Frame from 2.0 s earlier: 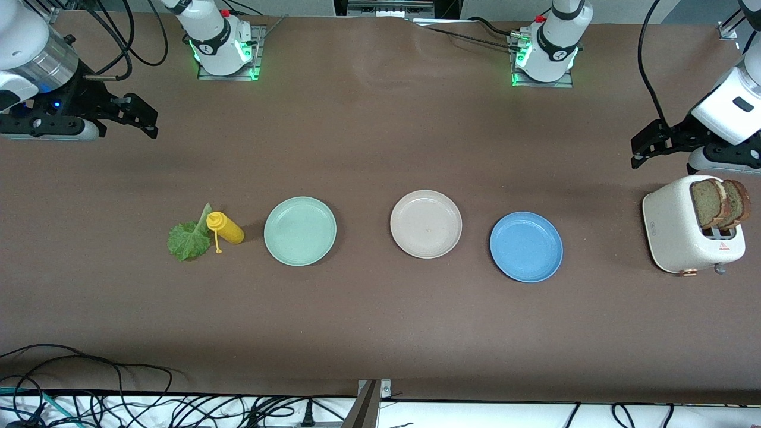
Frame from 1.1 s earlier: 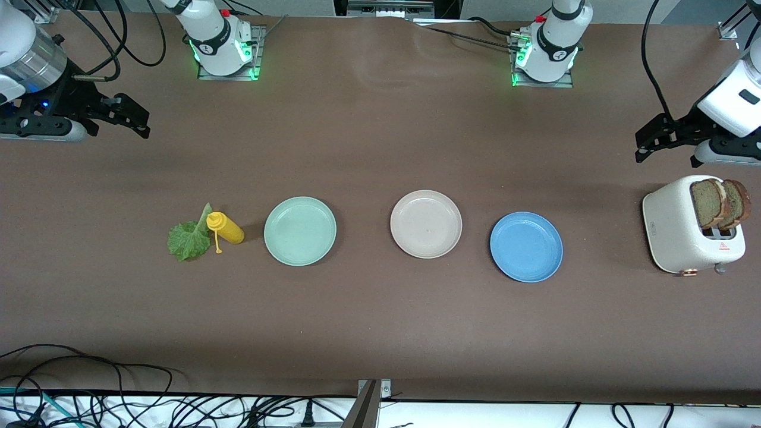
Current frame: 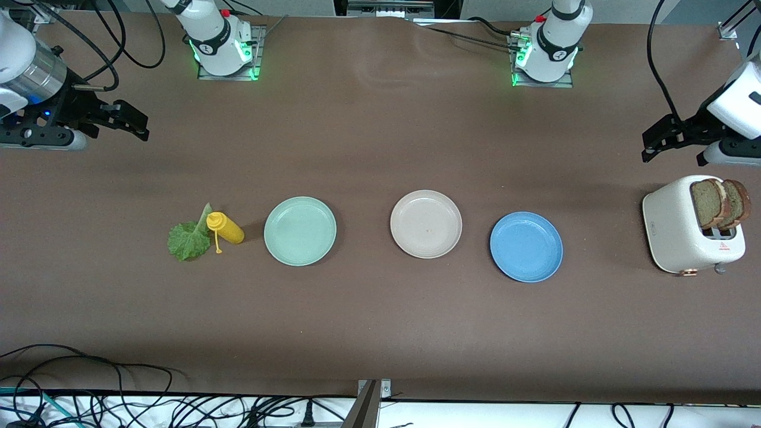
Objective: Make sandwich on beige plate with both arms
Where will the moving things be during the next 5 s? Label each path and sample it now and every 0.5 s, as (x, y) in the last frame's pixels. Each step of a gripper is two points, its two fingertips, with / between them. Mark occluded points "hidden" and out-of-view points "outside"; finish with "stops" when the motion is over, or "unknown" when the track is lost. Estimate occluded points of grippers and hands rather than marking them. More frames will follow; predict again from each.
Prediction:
robot's left gripper: (646, 158)/(696, 161) (634, 156)/(683, 161) (628, 154)/(677, 159) (627, 154)/(677, 159) (626, 151)/(675, 156) (623, 146)/(671, 152) (624, 143)/(672, 148) (620, 139)/(669, 145) (623, 137)/(672, 143) (623, 136)/(672, 143) (626, 130)/(676, 136)
robot's right gripper: (98, 135)/(144, 137) (96, 138)/(142, 141) (97, 141)/(142, 144) (97, 144)/(140, 147) (99, 147)/(142, 151) (97, 147)/(140, 152) (99, 148)/(142, 152) (102, 150)/(144, 155) (102, 152)/(144, 156) (103, 156)/(145, 160) (94, 158)/(135, 163)

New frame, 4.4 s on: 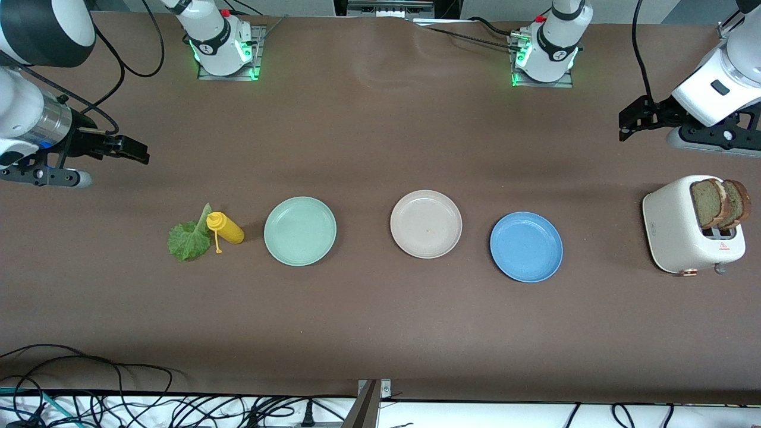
robot's left gripper: (623, 137)/(672, 143) (625, 132)/(675, 138) (626, 129)/(676, 135) (626, 129)/(676, 135) (627, 127)/(677, 133) (626, 126)/(676, 133) (642, 131)/(692, 136) (702, 158)/(751, 163) (726, 193)/outside (710, 196)/(753, 200) (699, 194)/(734, 198)
robot's right gripper: (103, 156)/(145, 160) (96, 158)/(137, 163) (92, 157)/(134, 163) (92, 155)/(134, 161) (93, 155)/(135, 161) (95, 156)/(136, 161) (106, 166)/(145, 172) (121, 186)/(157, 194) (133, 203)/(165, 213) (158, 216)/(184, 228) (166, 222)/(191, 234)

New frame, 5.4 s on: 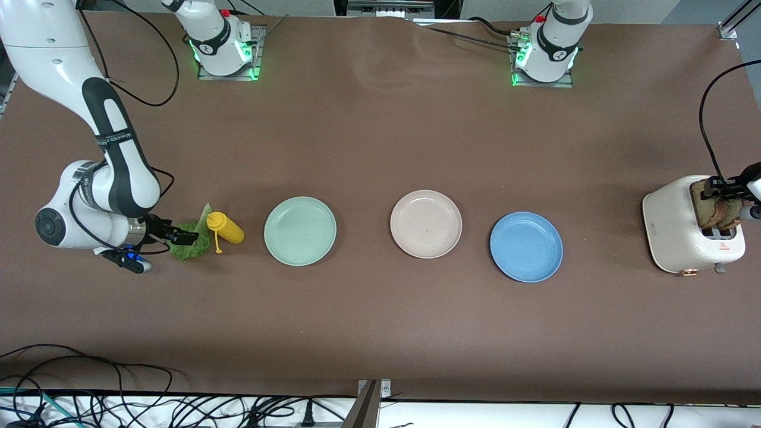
brown bread slice: (709, 204) (711, 203) (692, 190) (559, 190) (456, 196) (436, 205) (419, 211) (410, 212) stops
green lettuce leaf: (190, 238) (192, 237) (194, 237) (192, 239) (178, 231) (160, 221) (160, 213) (214, 212) (265, 220) (325, 232) (374, 239)
beige plate: (426, 224) (426, 224) (426, 224) (426, 224) (426, 224) (426, 224) (421, 221) (409, 214) stops
robot's left gripper: (702, 196)/(719, 198) (728, 193)/(733, 193) (720, 175)/(724, 175) (571, 181)/(574, 182) (466, 192)/(468, 193) (431, 202)/(433, 203) (432, 210)/(433, 211) (428, 212)/(431, 215) (440, 218)/(454, 234) (502, 228)/(529, 247) (550, 231)/(585, 249)
robot's right gripper: (169, 224)/(194, 236) (174, 228)/(199, 239) (179, 232)/(202, 242) (183, 237)/(194, 240) (177, 235)/(180, 235) (149, 222)/(152, 222) (159, 216)/(162, 216) (214, 214)/(218, 214) (263, 227)/(267, 228) (324, 240)/(328, 242) (375, 243)/(378, 245)

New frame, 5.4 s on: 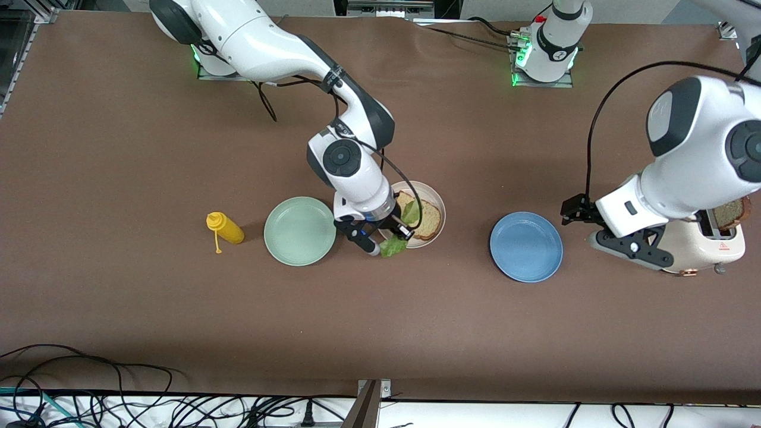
green lettuce leaf: (401, 231) (411, 220) (409, 220) (411, 218) (417, 227) (423, 244) stops
robot's left gripper: (566, 221)/(607, 235) (574, 203)/(620, 207) (603, 201)/(647, 203) (609, 187)/(655, 189) (608, 183)/(653, 185) (614, 173)/(661, 175) stops
robot's right gripper: (399, 235)/(402, 237) (408, 224)/(411, 226) (405, 225)/(407, 227) (406, 219)/(412, 222) (398, 213)/(420, 229) (380, 209)/(406, 229) (332, 201)/(361, 223) (271, 201)/(306, 218) (207, 194)/(244, 204) (169, 179)/(208, 180) (157, 183)/(195, 176)

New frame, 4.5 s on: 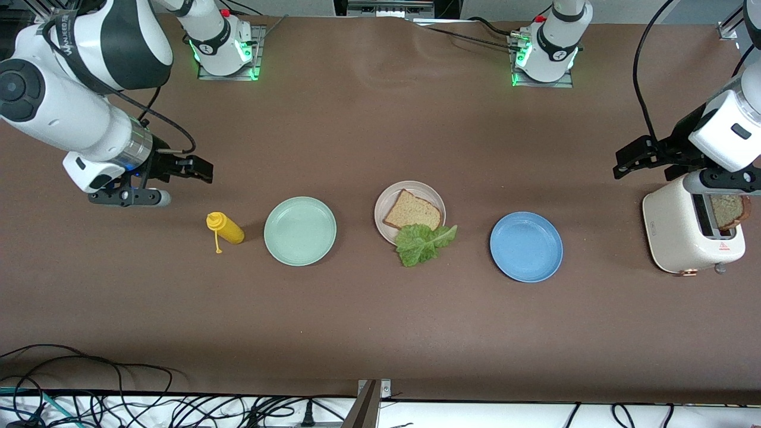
robot's right gripper: (169, 179)/(208, 180) (157, 183)/(195, 176) (161, 198)/(196, 182) (161, 210)/(194, 190) (172, 218)/(201, 195) (187, 225)/(211, 201) (192, 230)/(212, 203) (203, 236)/(219, 207) (216, 238)/(230, 210) (222, 242)/(235, 213) (227, 244)/(239, 216)

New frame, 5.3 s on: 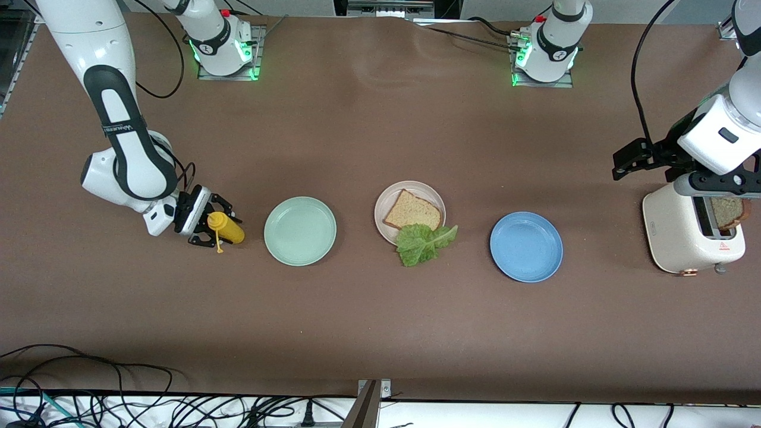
yellow mustard bottle: (226, 228) (231, 233) (248, 238) (281, 234) (328, 215) (360, 204) (374, 197) (373, 192) (367, 190) (364, 191) (360, 192)
robot's left gripper: (616, 175)/(665, 177) (618, 175)/(666, 177) (627, 180)/(674, 180) (621, 175)/(667, 175) (614, 175)/(660, 173) (601, 172)/(647, 171) (591, 169)/(637, 170) stops
robot's right gripper: (230, 242)/(239, 223) (236, 243)/(241, 232) (250, 244)/(253, 237) (279, 239)/(283, 232) (320, 214)/(325, 208) (342, 203)/(347, 197) (362, 201)/(368, 196) (369, 198)/(373, 193) (360, 194)/(364, 189) (361, 195)/(364, 190) (354, 196)/(357, 191)

